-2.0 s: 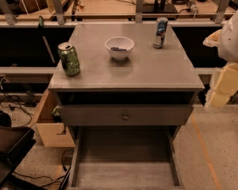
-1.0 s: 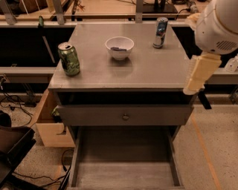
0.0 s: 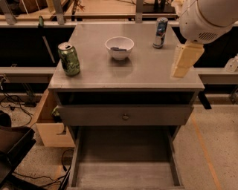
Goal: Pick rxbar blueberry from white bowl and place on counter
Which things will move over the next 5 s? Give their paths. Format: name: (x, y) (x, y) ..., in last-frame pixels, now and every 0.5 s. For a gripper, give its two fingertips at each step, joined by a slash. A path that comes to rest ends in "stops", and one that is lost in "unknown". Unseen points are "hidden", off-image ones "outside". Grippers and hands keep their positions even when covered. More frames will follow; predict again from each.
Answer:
robot gripper: (176, 78)/(172, 4) (162, 72)/(162, 2) (143, 65)/(147, 6) (135, 67)/(139, 12) (128, 69)/(132, 18) (122, 71)/(125, 23) (118, 70)/(120, 27) (116, 62)/(117, 44) (116, 62)/(117, 45) (117, 65)/(118, 37) (118, 68)/(120, 30)

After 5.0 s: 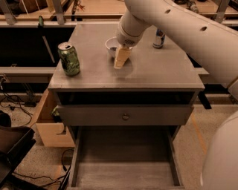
dark blue snack bar: (119, 49) (119, 49) (119, 49) (119, 49) (118, 49) (118, 49) (118, 47) (119, 46) (119, 46) (119, 44) (123, 39)
robot gripper: (118, 68)/(120, 30) (118, 67)/(120, 30) (119, 66)/(121, 31) (120, 64)/(121, 34) (121, 60)/(121, 40) (122, 56)/(122, 46) (122, 52)/(122, 47) (124, 48)/(123, 45) (123, 47)/(122, 44) (123, 43)/(122, 41) (128, 33)/(126, 31)

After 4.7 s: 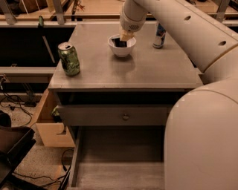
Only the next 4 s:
dark blue snack bar: (119, 43) (125, 37) (134, 34) (145, 33) (156, 31) (152, 43) (147, 55) (141, 66) (139, 73)
robot gripper: (123, 40)/(122, 38) (130, 30)/(129, 27) (140, 25)/(139, 22) (152, 22)/(150, 20) (163, 20)/(162, 17) (157, 33)/(156, 29) (153, 47)/(152, 44) (149, 63)/(149, 60) (147, 79)/(147, 76)

